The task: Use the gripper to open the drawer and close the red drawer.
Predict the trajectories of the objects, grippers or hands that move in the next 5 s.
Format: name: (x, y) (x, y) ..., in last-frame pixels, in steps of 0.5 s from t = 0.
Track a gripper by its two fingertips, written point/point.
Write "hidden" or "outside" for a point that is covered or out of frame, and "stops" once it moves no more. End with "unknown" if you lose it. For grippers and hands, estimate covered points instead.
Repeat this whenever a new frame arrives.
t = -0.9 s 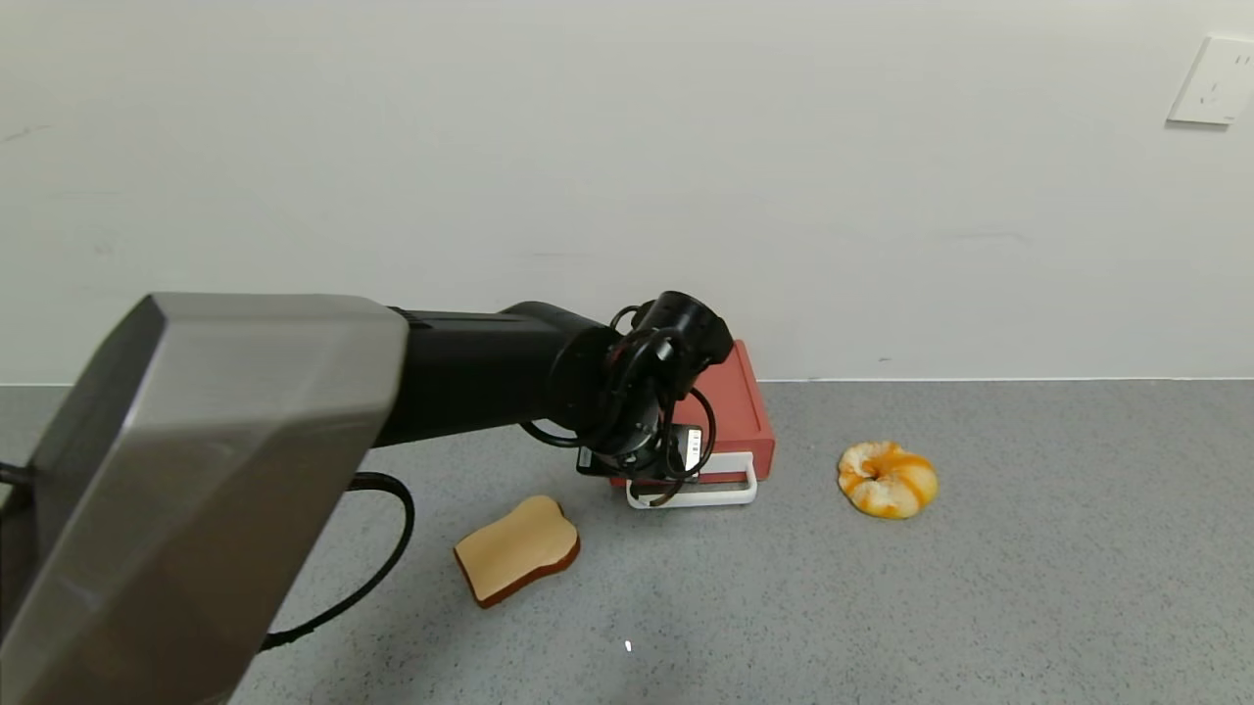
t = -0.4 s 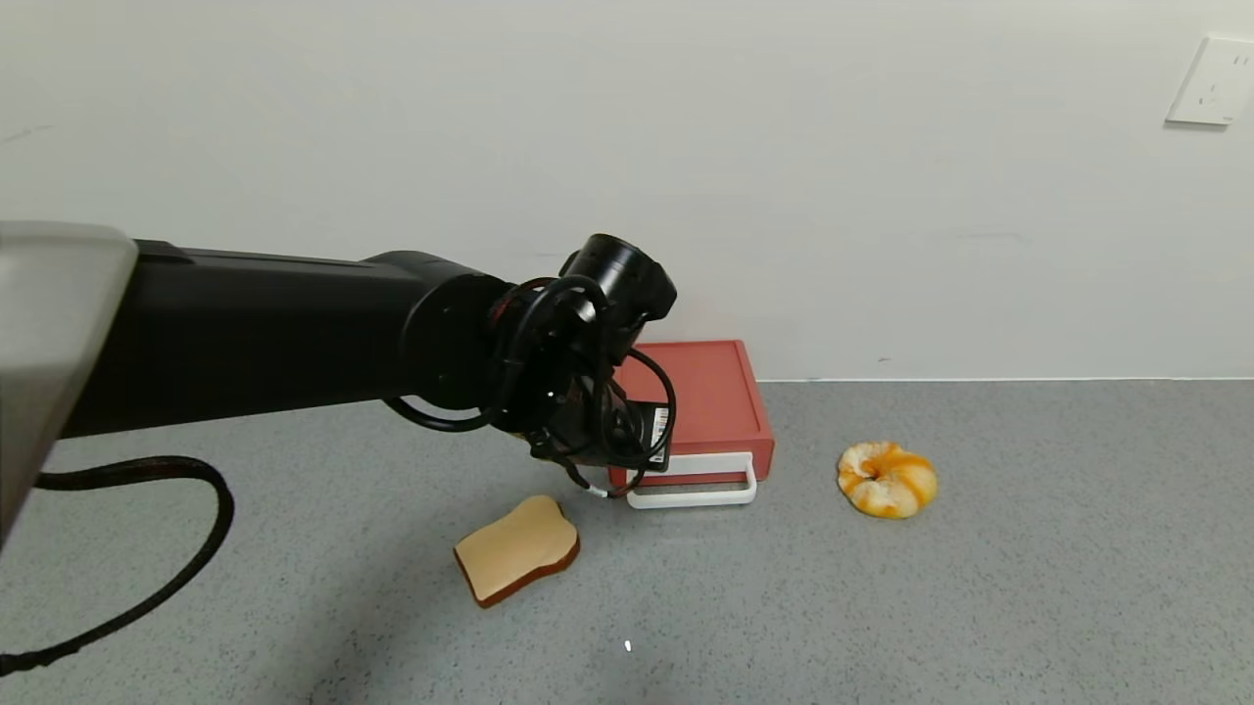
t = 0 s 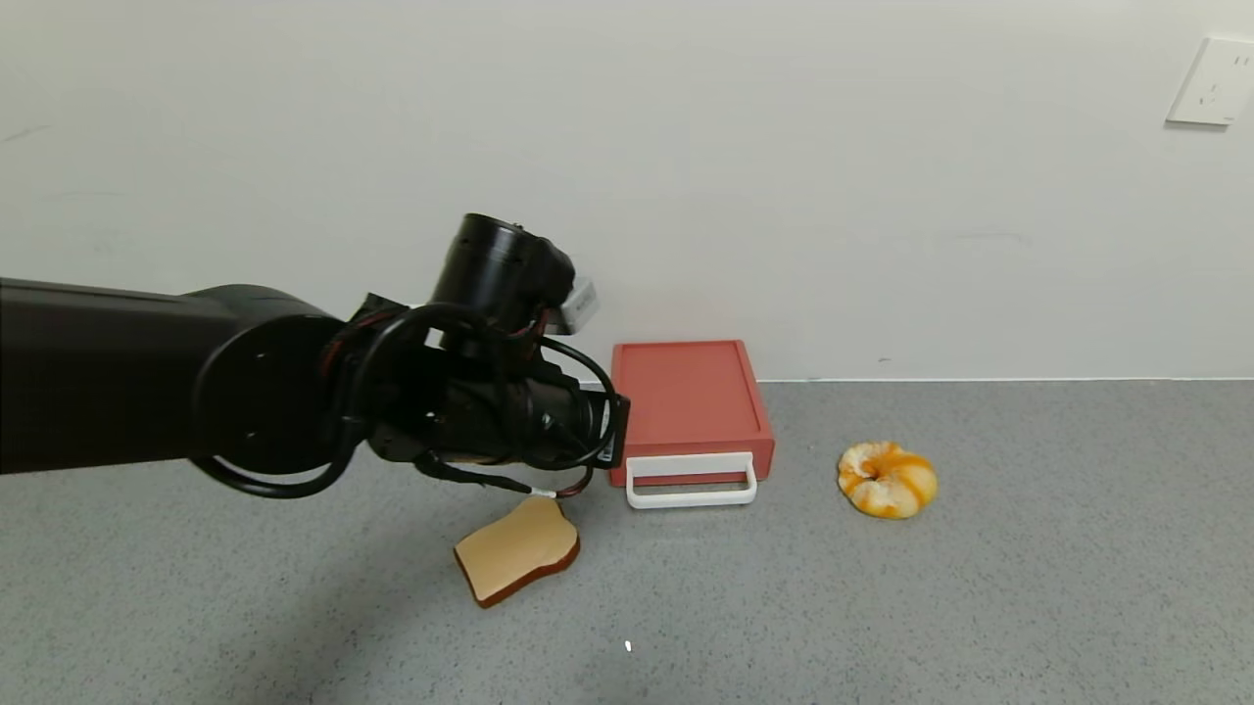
robot's left gripper: (606, 439)/(611, 439) (545, 429)/(575, 436) (500, 425)/(568, 459) (446, 418)/(527, 475) (333, 431)/(425, 495) (164, 483)/(278, 550) outside/(44, 646) outside outside outside outside

